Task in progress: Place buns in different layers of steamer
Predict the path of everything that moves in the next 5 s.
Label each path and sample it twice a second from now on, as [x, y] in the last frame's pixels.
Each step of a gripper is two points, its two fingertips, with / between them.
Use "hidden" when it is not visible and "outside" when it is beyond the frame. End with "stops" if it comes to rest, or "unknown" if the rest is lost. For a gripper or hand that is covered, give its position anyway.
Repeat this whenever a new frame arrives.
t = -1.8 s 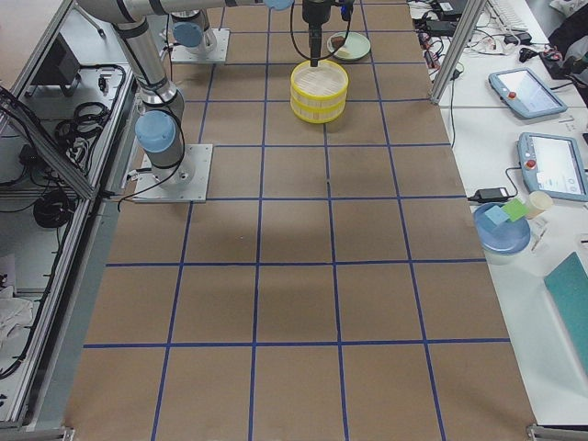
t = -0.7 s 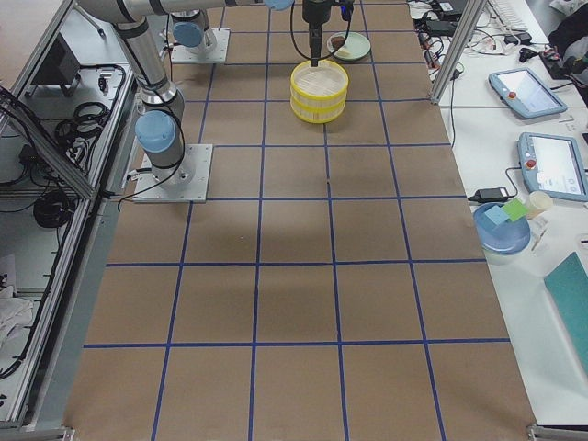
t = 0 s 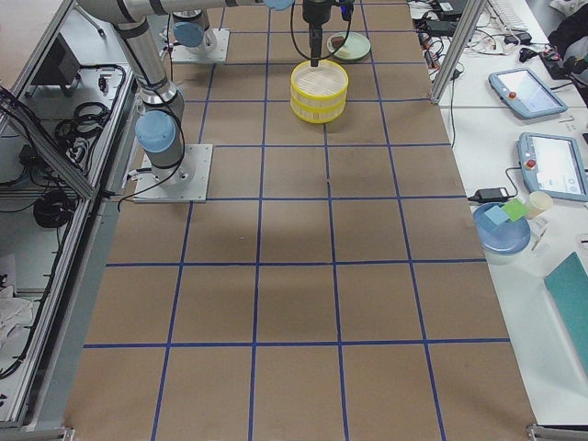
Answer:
yellow steamer layer: [319, 85] [319, 85] [319, 85] [319, 85] [319, 85] [319, 85] [319, 85] [321, 84] [323, 84] [328, 91] [331, 105]
robot's left gripper: outside outside/[331, 8] [338, 1]/[335, 12] [345, 14]/[341, 24] [352, 32]/[348, 41] [350, 46]/[347, 54] [349, 51]/[346, 58] [348, 52]/[346, 58] [347, 53]/[345, 57] [348, 51]/[347, 52] [355, 37]/[354, 38]
robot's right gripper: [314, 50]/[315, 67] [313, 52]/[314, 69] [310, 58]/[311, 75] [311, 59]/[311, 76] [321, 65]/[320, 83] [321, 82]/[319, 98] [321, 94]/[318, 109] [319, 102]/[318, 106] [318, 96]/[318, 98] [326, 100]/[326, 102] [338, 134]/[339, 136]

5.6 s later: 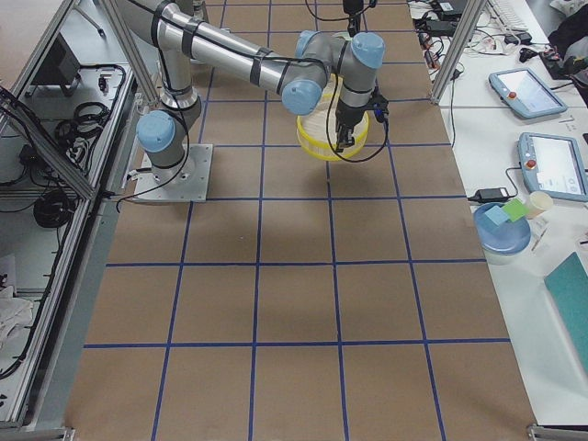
yellow steamer layer: [333, 130] [332, 130] [331, 130] [331, 130] [331, 129] [331, 128] [330, 115] [327, 97] [324, 79] stops
robot's left gripper: [355, 50]/[354, 51] [345, 74]/[345, 74] [331, 91]/[330, 91] [337, 72]/[333, 79] [339, 20]/[339, 30] outside/[339, 1] [341, 3]/[343, 12] [344, 22]/[345, 30] [343, 32]/[343, 40] [342, 39]/[342, 46] [340, 44]/[341, 49]
robot's right gripper: [338, 150]/[339, 152] [338, 150]/[338, 152] [338, 149]/[339, 151] [338, 149]/[339, 151] [338, 148]/[339, 150] [339, 147]/[339, 149] [339, 136]/[340, 138] [332, 104]/[332, 105] [323, 94]/[323, 96] stops

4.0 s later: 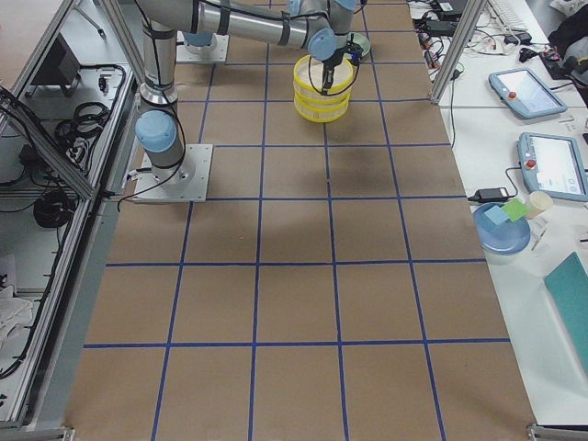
robot's left gripper: [343, 33]/[343, 40] [342, 40]/[342, 47] [340, 44]/[341, 49] [341, 44]/[341, 45] [345, 31]/[345, 33] [349, 19]/[348, 21] [349, 18]/[349, 20] [346, 24]/[346, 26] [339, 39]/[339, 40] [334, 53]/[334, 54] [330, 73]/[330, 74]
robot's right gripper: [323, 95]/[323, 96] [320, 97]/[320, 98] [321, 98]/[321, 99] [323, 100]/[323, 101] [324, 101]/[324, 102] [325, 101]/[325, 103] [324, 102]/[324, 103] [322, 98]/[323, 104] [325, 84]/[327, 98] [324, 68]/[325, 86] [305, 51]/[306, 69]

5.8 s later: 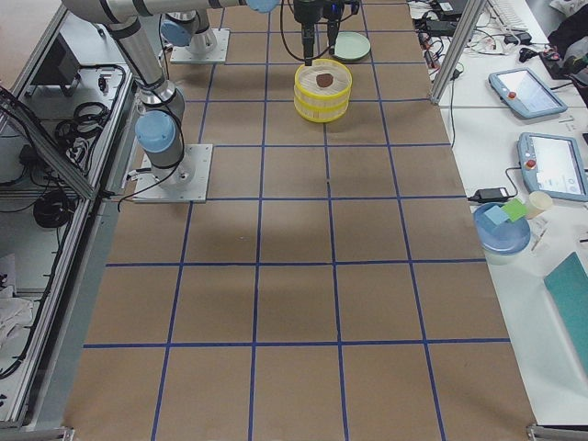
robot's left gripper: [331, 48]/[331, 58] [333, 10]/[333, 20] outside/[330, 6] outside/[323, 4] outside/[319, 10] stops
robot's right gripper: [308, 49]/[309, 67] [309, 49]/[309, 67] [309, 49]/[309, 67] [309, 49]/[309, 67] [309, 45]/[310, 63] [310, 46]/[312, 63] [326, 57]/[329, 73] [328, 58]/[331, 75] stops

